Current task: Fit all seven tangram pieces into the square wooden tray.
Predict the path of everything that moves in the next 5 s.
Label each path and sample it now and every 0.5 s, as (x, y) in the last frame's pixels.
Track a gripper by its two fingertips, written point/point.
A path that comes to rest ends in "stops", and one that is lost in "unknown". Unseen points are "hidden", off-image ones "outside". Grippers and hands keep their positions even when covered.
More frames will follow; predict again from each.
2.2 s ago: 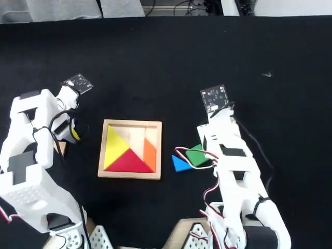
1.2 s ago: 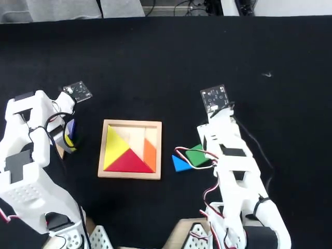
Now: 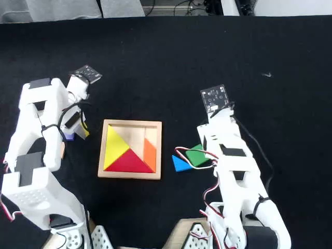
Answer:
purple triangle: (68, 132) (69, 132) (70, 131) (75, 131) (112, 132) (148, 134) (150, 132) (152, 130) stops
left gripper: (87, 136)/(66, 125) (79, 144)/(65, 128) (78, 141)/(66, 127) (87, 137)/(74, 126) (115, 137)/(115, 126) (143, 137)/(156, 127) (144, 137)/(156, 126) (145, 137)/(157, 125) (133, 134)/(158, 115) (81, 121)/(110, 103) (40, 123)/(55, 118)
right gripper: (209, 145)/(217, 143) (209, 145)/(217, 143) (209, 145)/(217, 143) (209, 145)/(217, 143) (212, 145)/(221, 143) (215, 145)/(224, 143) (216, 145)/(224, 143) (216, 145)/(224, 143) (215, 145)/(224, 143) (213, 145)/(221, 143) (210, 145)/(218, 143)

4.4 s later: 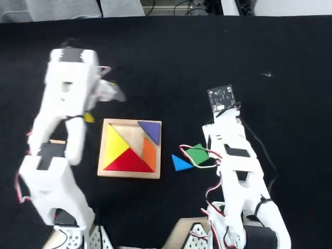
left gripper: (92, 121)/(125, 100) (38, 120)/(53, 115) (50, 134)/(64, 129) (62, 148)/(75, 143) (66, 147)/(76, 140) (70, 143)/(79, 136) (72, 142)/(80, 135) (72, 140)/(80, 134) stops
right gripper: (213, 145)/(222, 143) (210, 145)/(218, 143) (210, 146)/(218, 144) (209, 147)/(218, 145) (196, 143)/(209, 139) (193, 132)/(211, 126) (189, 136)/(208, 129) (183, 136)/(202, 129) (177, 136)/(197, 128) (178, 149)/(194, 138) (178, 163)/(191, 148)

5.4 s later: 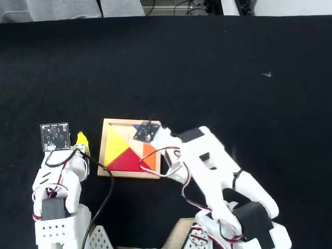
left gripper: (73, 139)/(81, 132) (67, 139)/(75, 133) (64, 140)/(72, 133) (65, 140)/(73, 133) (65, 140)/(73, 133) (57, 143)/(65, 137) (49, 147)/(56, 141) (44, 150)/(51, 144) (39, 153)/(45, 148) stops
right gripper: (178, 174)/(189, 157) (176, 175)/(187, 158) (176, 173)/(185, 160) (177, 171)/(184, 161) (174, 169)/(180, 160) (165, 158)/(171, 148) (155, 145)/(160, 135) (144, 141)/(148, 131) (132, 137)/(136, 126) (126, 136)/(130, 126) (121, 132)/(125, 122)

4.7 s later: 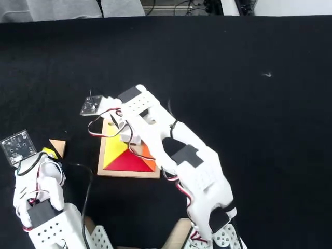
left gripper: (38, 154)/(44, 148) (38, 154)/(44, 148) (38, 154)/(45, 148) (38, 154)/(45, 148) (38, 154)/(45, 148) (39, 154)/(46, 147) (47, 153)/(53, 147) (54, 153)/(61, 147) (61, 152)/(68, 147) stops
right gripper: (125, 136)/(128, 126) (120, 131)/(124, 121) (117, 132)/(122, 119) (136, 114)/(141, 102) (172, 135)/(179, 123) (193, 158)/(208, 144) (192, 160)/(208, 146) (190, 163)/(208, 148) (189, 165)/(209, 149) (189, 163)/(207, 149) (190, 161)/(205, 149)

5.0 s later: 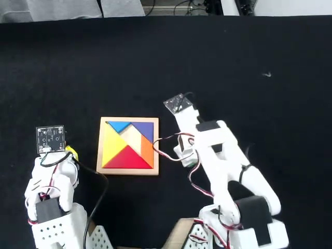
green square: (197, 155) hidden hidden hidden (138, 131) (132, 134) stops
right gripper: (190, 161)/(205, 149) (181, 144)/(195, 133) (155, 129)/(169, 117) (142, 133)/(156, 121) (132, 137)/(145, 125) (126, 141)/(139, 128) (122, 142)/(139, 126) (127, 137)/(140, 125) (130, 147)/(141, 134) (132, 147)/(142, 135) (134, 146)/(143, 136)

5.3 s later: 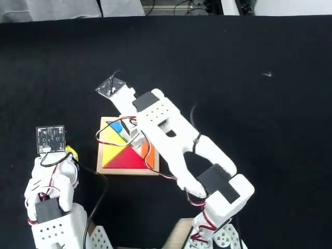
left gripper: (61, 152)/(68, 147) (61, 152)/(68, 147) (61, 152)/(68, 147) (61, 152)/(68, 147) (61, 152)/(68, 147) (61, 152)/(68, 147) (61, 152)/(68, 147) (54, 153)/(62, 147) (51, 151)/(59, 146) (33, 159)/(39, 153) (18, 165)/(23, 159)

